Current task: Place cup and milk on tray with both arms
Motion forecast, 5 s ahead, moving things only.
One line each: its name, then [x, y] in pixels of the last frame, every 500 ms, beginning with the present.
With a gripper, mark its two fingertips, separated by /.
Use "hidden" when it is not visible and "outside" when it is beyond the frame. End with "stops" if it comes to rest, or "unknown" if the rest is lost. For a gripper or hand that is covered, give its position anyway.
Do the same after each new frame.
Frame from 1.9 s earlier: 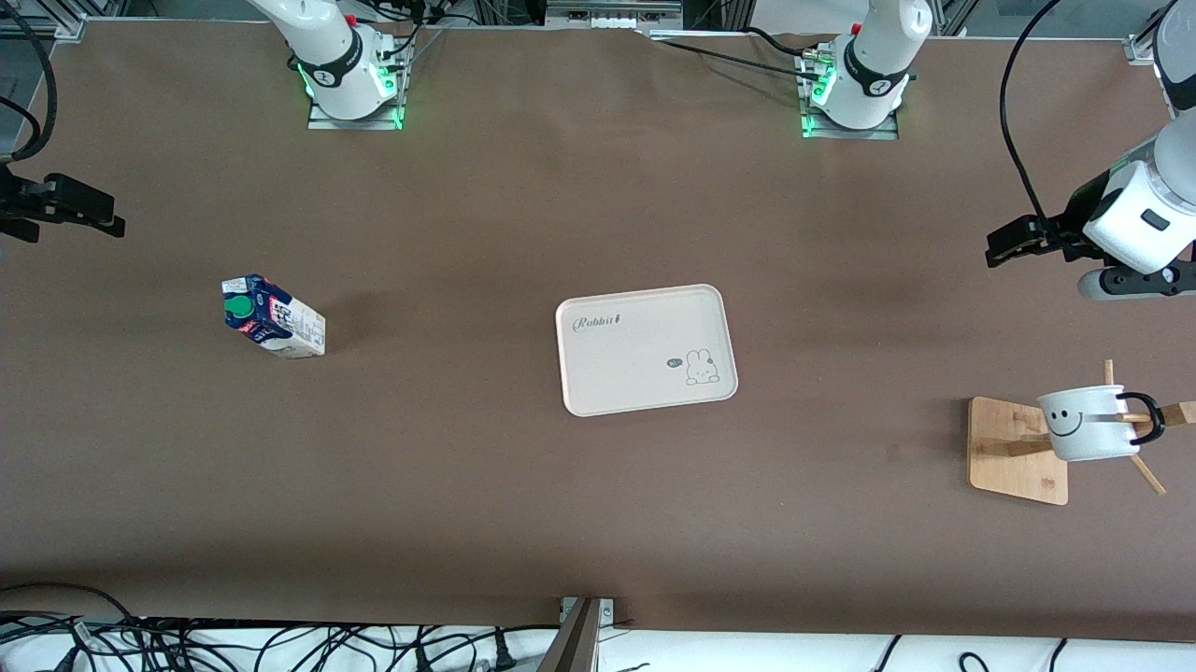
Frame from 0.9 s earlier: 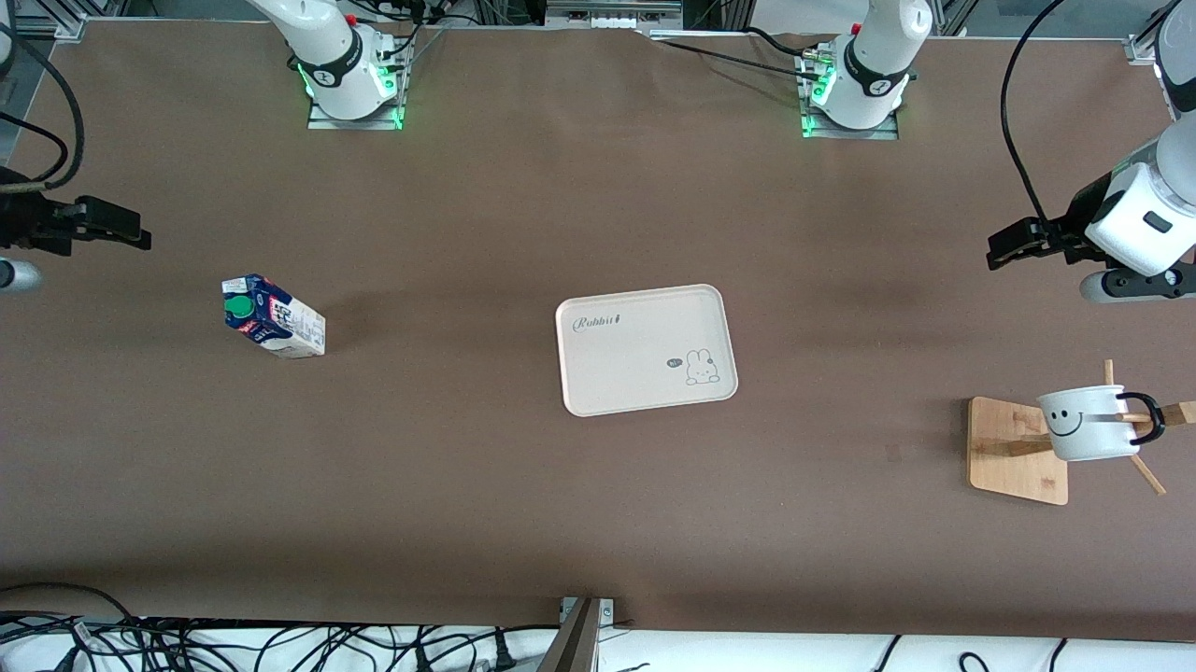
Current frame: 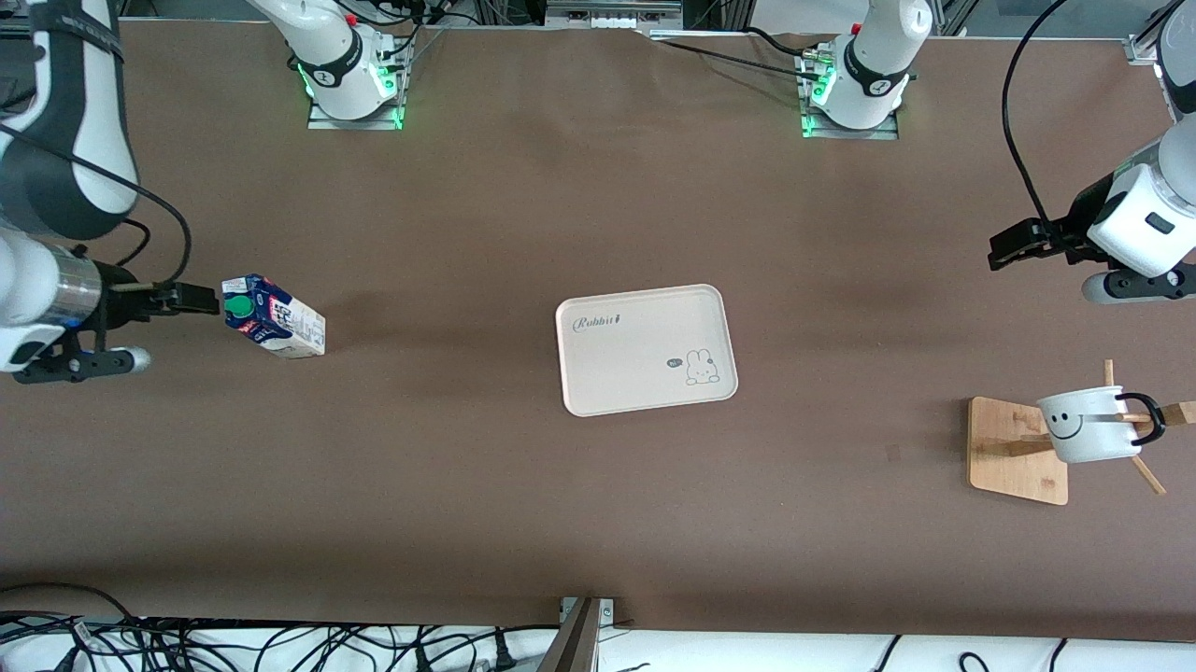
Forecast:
blue and white milk carton: [275, 317] [275, 317] [275, 317] [275, 317] [274, 317] [284, 318] [320, 318] [356, 319] [426, 314] [497, 321] [547, 328]
robot's left gripper: [993, 263]/[1064, 258] [994, 264]/[1065, 258] [994, 264]/[1065, 258] [1000, 268]/[1072, 262] [984, 302]/[1052, 297] [990, 306]/[1059, 300] [999, 332]/[1068, 328] [988, 351]/[1054, 349] [992, 388]/[1057, 386] [999, 406]/[1068, 406] [1018, 410]/[1090, 411]
robot's right gripper: [149, 314]/[213, 308] [204, 320]/[261, 314] [217, 310]/[271, 301] [219, 304]/[271, 296] [230, 300]/[264, 295] [229, 302]/[255, 298] [220, 302]/[250, 296] [294, 298]/[326, 289] [394, 285]/[426, 279] [466, 290]/[497, 287] [513, 311]/[543, 309]

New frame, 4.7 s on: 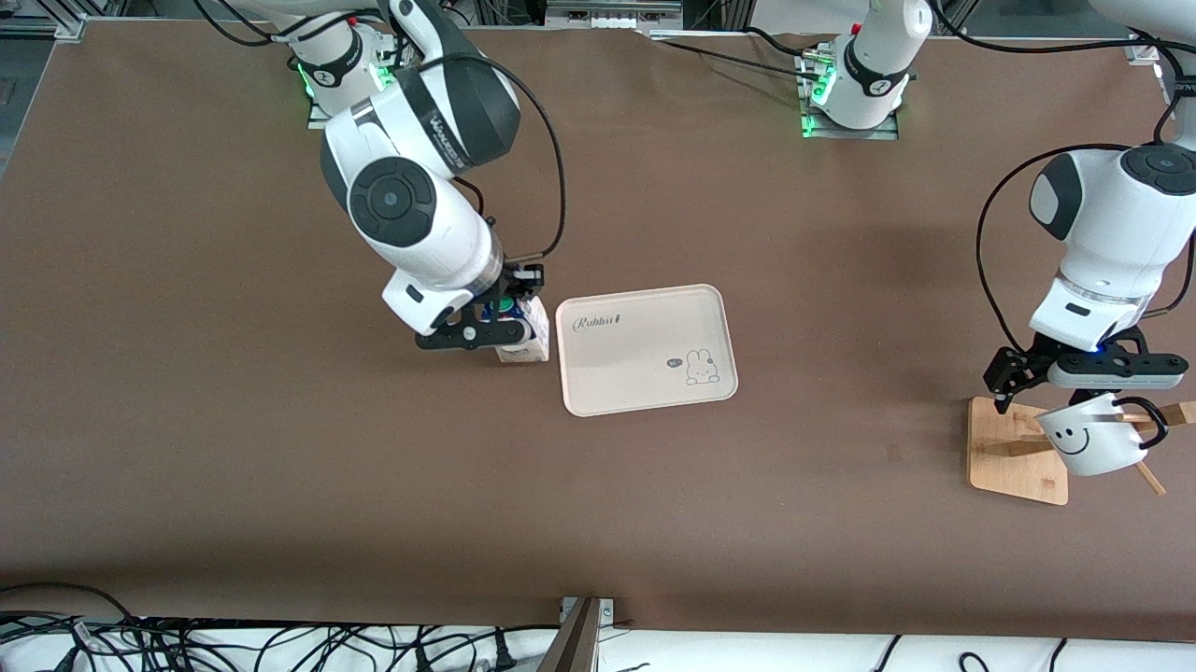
blue and white milk carton: [521, 327] [565, 329] [590, 332] stops
white smiley mug: [1097, 435] [1096, 425] [1097, 423] [1101, 427] [1102, 427] [1075, 427] [1007, 419] [901, 365] [792, 340] hidden hidden
robot's left gripper: [1003, 410]/[1072, 411] [1023, 409]/[1096, 411] [1031, 408]/[1104, 409] [1053, 410]/[1082, 411] [1057, 408]/[1064, 408] [1037, 409]/[1043, 410] [965, 395]/[972, 396] [873, 336]/[878, 338] [771, 304]/[776, 306] [701, 301]/[705, 303] [673, 298]/[678, 299]
robot's right gripper: [491, 300]/[522, 298] [536, 312]/[566, 310] [572, 304]/[600, 299] [567, 313]/[596, 305] [572, 314]/[600, 307] [575, 321]/[603, 316] [562, 324]/[611, 316] [554, 329]/[610, 322] [513, 301]/[578, 302] [338, 274]/[406, 287] [221, 280]/[275, 306]

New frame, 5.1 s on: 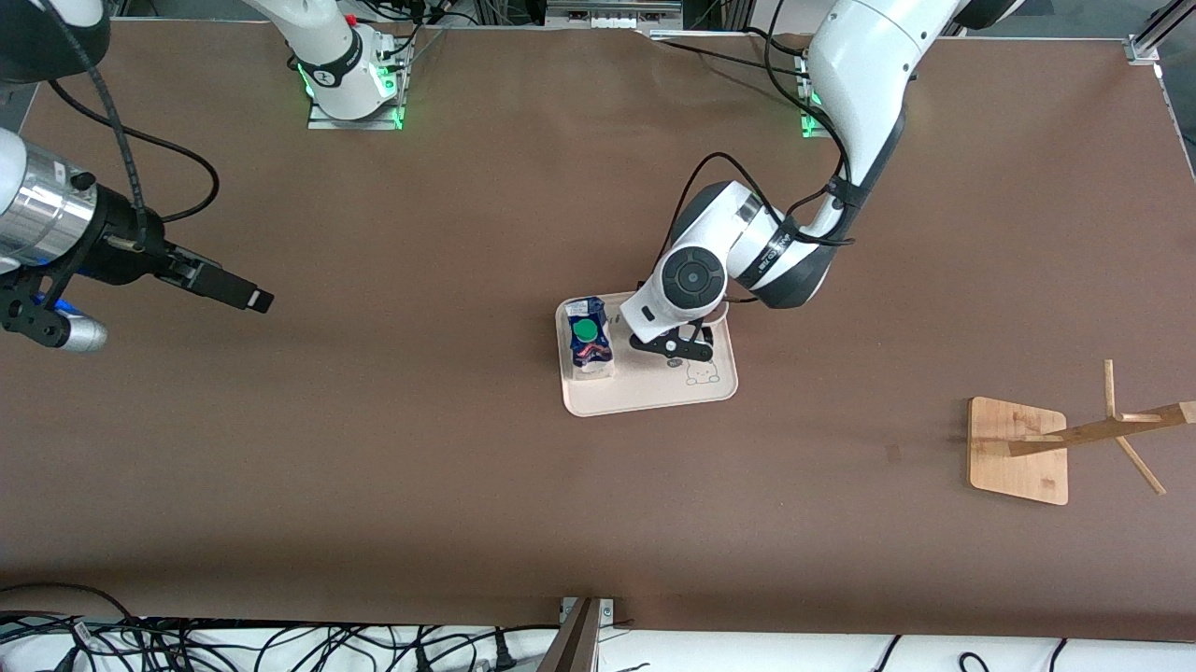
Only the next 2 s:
robot's left gripper: [671, 298]/[676, 299] [674, 307]/[679, 307] [669, 312]/[696, 315] [711, 329]/[768, 329] [891, 278]/[958, 280]
robot's right gripper: [211, 279]/[265, 304] [84, 256]/[151, 271] [73, 241]/[146, 255] [55, 245]/[134, 250] [53, 244]/[132, 250]

